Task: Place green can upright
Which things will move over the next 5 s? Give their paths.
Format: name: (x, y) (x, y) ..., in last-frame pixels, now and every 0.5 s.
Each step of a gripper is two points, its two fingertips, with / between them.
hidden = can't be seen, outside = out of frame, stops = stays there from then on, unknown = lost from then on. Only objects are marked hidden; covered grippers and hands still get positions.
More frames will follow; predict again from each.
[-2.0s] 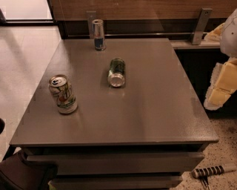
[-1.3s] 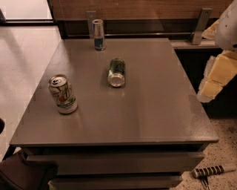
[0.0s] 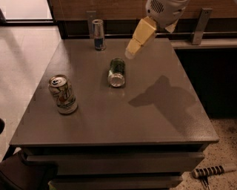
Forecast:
robot gripper: (129, 57)/(171, 32) (123, 52)/(169, 32) (117, 49)/(166, 35) (111, 48)/(163, 40) (107, 49)/(160, 46) (102, 53)/(156, 55) (98, 61)/(150, 66) (98, 69)/(149, 74) (97, 71)/(146, 73) (99, 71)/(141, 71) (107, 73)/(133, 73)

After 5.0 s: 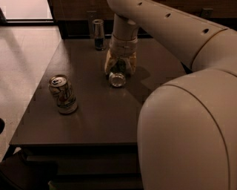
green can: (117, 72) (120, 72) (122, 70) (123, 69) (129, 63) (141, 49) (146, 36) (138, 40) (132, 44) (126, 50) (122, 53)
robot gripper: (107, 73)/(133, 73) (110, 74)/(131, 73) (111, 74)/(131, 72) (113, 72)/(132, 71) (119, 66)/(138, 65) (131, 49)/(147, 45) (135, 37)/(146, 31) (128, 43)/(137, 35) (123, 49)/(130, 38) (118, 55)/(124, 41) (115, 59)/(121, 44)

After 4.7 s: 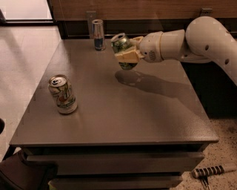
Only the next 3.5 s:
green can: (124, 52) (122, 54) (119, 57) (120, 60) (121, 63) stops
robot gripper: (117, 58)/(123, 43) (115, 60)/(121, 45) (113, 63)/(119, 48) (113, 65)/(120, 52) (114, 68)/(121, 55) stops

